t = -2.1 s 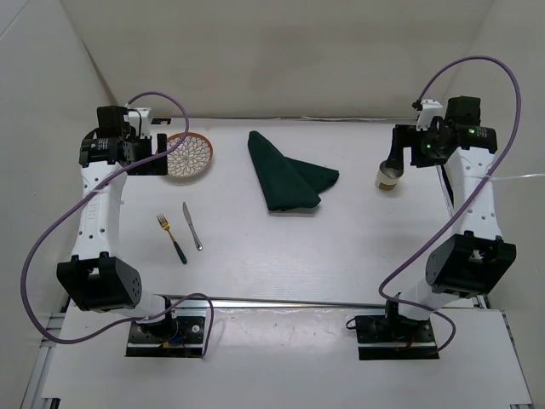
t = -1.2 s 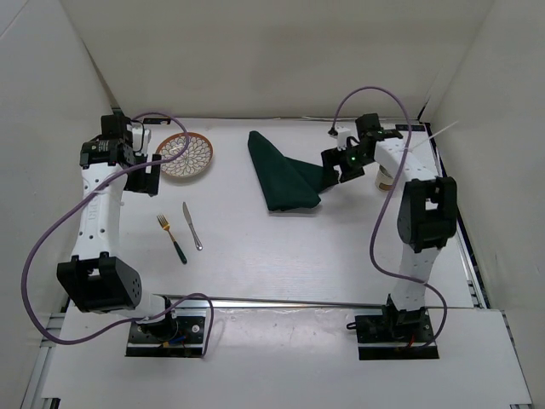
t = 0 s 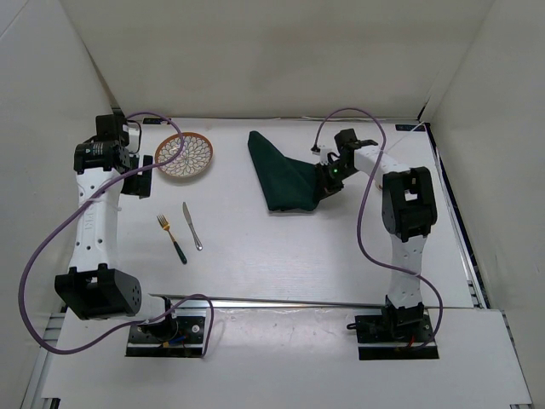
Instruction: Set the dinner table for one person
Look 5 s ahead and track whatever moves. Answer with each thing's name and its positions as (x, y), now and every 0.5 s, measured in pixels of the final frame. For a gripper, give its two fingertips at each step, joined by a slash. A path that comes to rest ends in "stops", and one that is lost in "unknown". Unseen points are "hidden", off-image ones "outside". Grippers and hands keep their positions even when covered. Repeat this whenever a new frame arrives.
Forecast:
dark green cloth placemat: (286, 177) (275, 193) (266, 196) (258, 198) (242, 205) (236, 207) (236, 207) (239, 207) (256, 203) (284, 188) (284, 187)
robot's left gripper: (106, 192)/(140, 195) (107, 195)/(140, 198) (108, 202)/(141, 206) (107, 205)/(141, 208) (103, 219)/(137, 220) (105, 227)/(140, 227) (105, 224)/(139, 224) (106, 229)/(140, 229) stops
robot's right gripper: (314, 201)/(314, 201) (274, 222)/(274, 222) (263, 204)/(263, 204) (239, 207)/(239, 207) (208, 235)/(212, 218) (225, 218)/(237, 197) (278, 214)/(295, 198) (277, 211)/(277, 211) (308, 199)/(308, 199) (321, 164)/(323, 158) (296, 174)/(307, 161)

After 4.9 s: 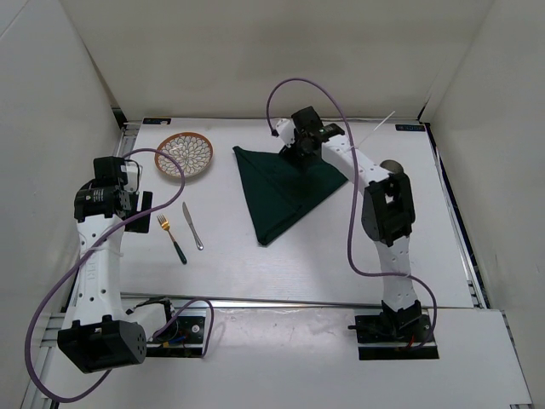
dark green cloth placemat: (284, 187) (284, 187) (284, 187) (284, 187) (284, 187) (284, 187) (284, 189) (275, 194) (273, 194) (275, 195) (280, 196)
robot's left gripper: (104, 226)/(138, 229) (105, 226)/(139, 229) (106, 226)/(140, 230) (107, 226)/(141, 230) (108, 227)/(142, 231) (109, 228)/(142, 231) (109, 228)/(143, 231) (110, 230)/(143, 233) (110, 233)/(144, 236) (111, 233)/(144, 237) (127, 227)/(158, 233)
robot's right gripper: (300, 170)/(311, 156) (284, 206)/(296, 199) (281, 215)/(295, 208) (283, 213)/(297, 205) (285, 210)/(300, 200) (287, 204)/(287, 204) (249, 204)/(249, 204) (232, 225)/(243, 209) (261, 197)/(278, 182) (279, 183)/(279, 183) (287, 193)/(297, 184)

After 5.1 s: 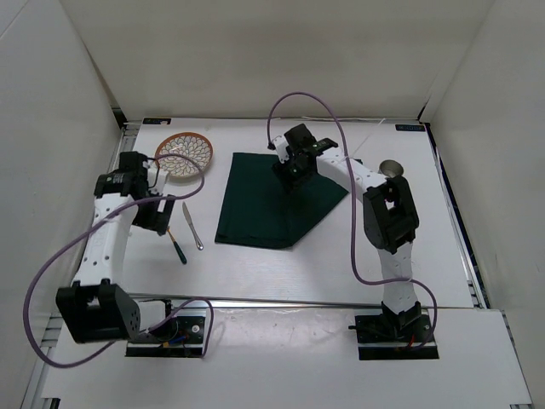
dark green cloth placemat: (280, 196) (280, 196) (280, 196) (280, 196) (282, 198) (287, 203) (296, 208) (295, 209) (291, 204) stops
robot's left gripper: (131, 225)/(161, 232) (194, 177)/(208, 184) (241, 164)/(241, 164) (242, 165)/(242, 165) (242, 169)/(242, 169) (242, 171)/(242, 171) (238, 174)/(238, 174) (232, 176)/(232, 176) (233, 168)/(233, 168) (225, 155)/(239, 163) (132, 135)/(161, 138)
robot's right gripper: (287, 193)/(297, 184) (311, 190)/(311, 190) (310, 205)/(310, 205) (300, 203)/(300, 203) (285, 186)/(285, 186) (292, 192)/(292, 192) (353, 228)/(353, 228) (352, 210)/(356, 208) (357, 208)/(361, 207) (355, 210)/(369, 205) (371, 218)/(395, 206)

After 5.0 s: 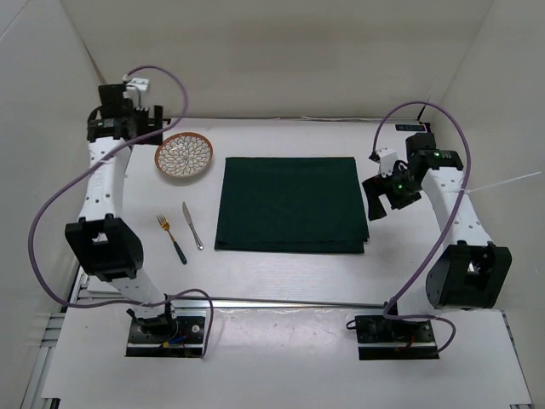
floral plate with brown rim: (184, 156) (184, 156) (184, 156) (191, 154) (194, 145) (292, 193) (289, 187) (291, 191) (291, 194) stops
robot's left gripper: (132, 135)/(161, 138) (141, 171)/(163, 165) (152, 170)/(169, 163) (168, 161)/(168, 161) (160, 130)/(161, 130) (269, 178)/(270, 178) (267, 174)/(267, 174) (269, 180)/(270, 180) (269, 185)/(271, 185) (254, 174)/(271, 174) (156, 163)/(182, 173)
robot's right gripper: (371, 218)/(395, 206) (386, 216)/(411, 203) (390, 198)/(418, 185) (393, 199)/(422, 186) (397, 208)/(427, 194) (408, 205)/(442, 191) (410, 213)/(445, 200) (410, 215)/(444, 202) (409, 214)/(443, 201) (402, 207)/(432, 192) (389, 191)/(407, 174)

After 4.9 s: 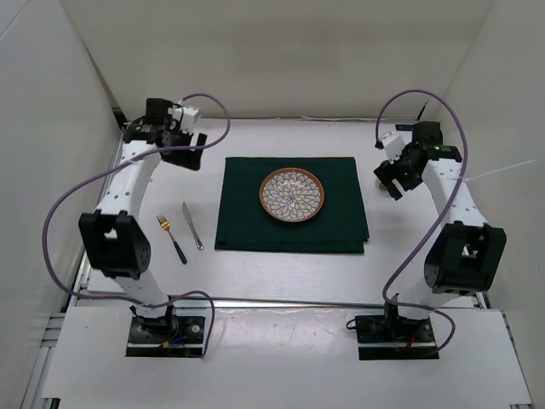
metal cup: (389, 175) (389, 175) (389, 166) (358, 169) (336, 167) stops
robot's left gripper: (175, 159)/(200, 167) (143, 165)/(171, 177) (141, 170)/(169, 182) (141, 169)/(169, 181) (139, 170)/(168, 183) (143, 175)/(172, 185) (165, 221)/(193, 216) (189, 244)/(211, 232) (187, 234)/(208, 224) (190, 236)/(203, 231) (191, 232)/(195, 230)
robot's right gripper: (392, 194)/(413, 178) (384, 186)/(397, 170) (384, 171)/(384, 171) (346, 158)/(346, 158) (331, 169)/(331, 169) (325, 174)/(336, 160) (338, 152)/(361, 130) (356, 193)/(377, 172) (357, 182)/(378, 161) (361, 173)/(384, 151) (364, 167)/(389, 144)

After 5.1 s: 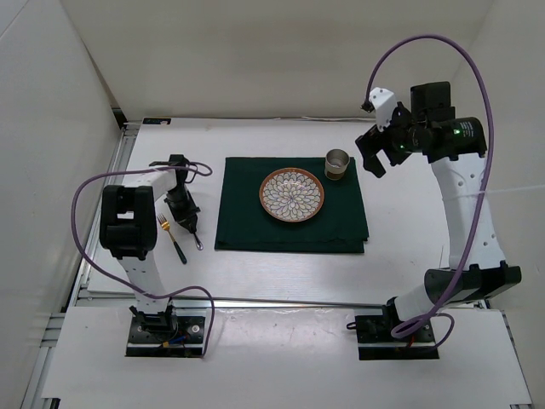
silver table knife: (192, 226) (192, 222) (231, 196) (317, 198) (339, 217) (343, 212) stops
robot's left gripper: (193, 231)/(193, 231) (194, 226)/(195, 226) (232, 206)/(233, 206) (318, 212)/(318, 212) (338, 223)/(339, 223) (344, 215)/(345, 215) (344, 218)/(345, 218) (343, 214)/(343, 214) (344, 214)/(345, 214) (340, 214)/(352, 212) (306, 177)/(327, 179)
robot's right gripper: (365, 166)/(390, 143) (371, 161)/(397, 138) (374, 155)/(402, 132) (403, 142)/(439, 122) (413, 141)/(452, 122) (414, 141)/(453, 123) (416, 141)/(456, 123) (416, 142)/(456, 124) (416, 144)/(456, 127) (414, 145)/(454, 127) (411, 145)/(449, 127)

